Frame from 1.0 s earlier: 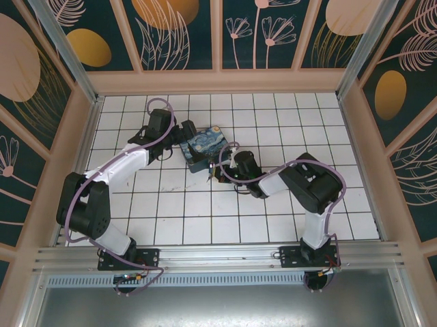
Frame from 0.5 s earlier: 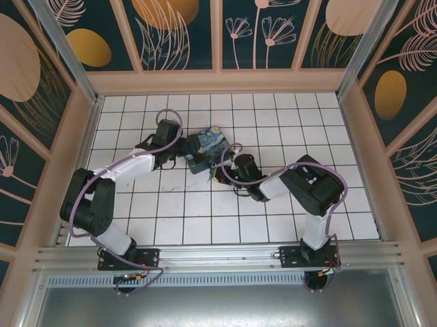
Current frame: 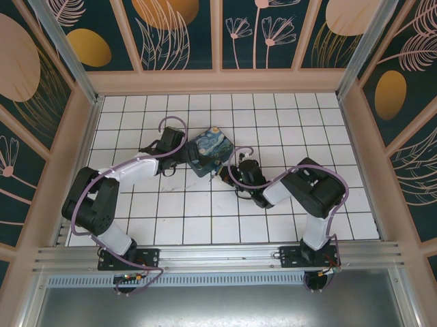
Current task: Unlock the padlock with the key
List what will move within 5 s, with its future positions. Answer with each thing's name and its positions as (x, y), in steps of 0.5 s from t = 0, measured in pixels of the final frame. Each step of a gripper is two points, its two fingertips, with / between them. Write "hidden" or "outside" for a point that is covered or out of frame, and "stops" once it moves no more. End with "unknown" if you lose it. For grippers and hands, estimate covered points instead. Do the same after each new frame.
small blue padlock: (219, 168) (219, 168) (218, 167) (217, 166) (217, 165) (216, 163) (215, 161) (215, 161) (217, 160) (222, 158) (232, 159)
small silver keys: (214, 175) (215, 173) (215, 172) (214, 172) (213, 172) (212, 170) (211, 169) (211, 168) (214, 167) (222, 165) (231, 164)
robot's right gripper: (221, 170)/(221, 170) (226, 163)/(226, 163) (224, 162)/(227, 163) (220, 166)/(225, 167) (216, 163)/(221, 164) (215, 162)/(217, 163) (229, 160)/(229, 160) (222, 159)/(232, 162) (212, 161)/(225, 162) (222, 158)/(228, 159) (234, 152)/(234, 152)

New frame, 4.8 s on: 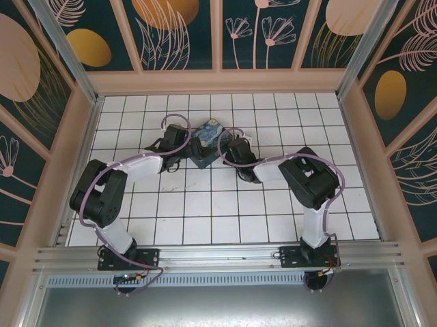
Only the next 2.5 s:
small blue padlock: (225, 157) (242, 161) (259, 165) (263, 166) stops
small silver keys: (226, 163) (239, 165) (251, 166) stops
robot's left gripper: (174, 151)/(195, 146) (175, 151)/(196, 146) (173, 148)/(195, 143) (131, 128)/(157, 122) (115, 153)/(140, 147) (113, 152)/(137, 147)
robot's right gripper: (232, 153)/(232, 153) (249, 160)/(249, 160) (265, 151)/(279, 162) (306, 130)/(328, 144) (305, 151)/(328, 160) (298, 147)/(321, 152)

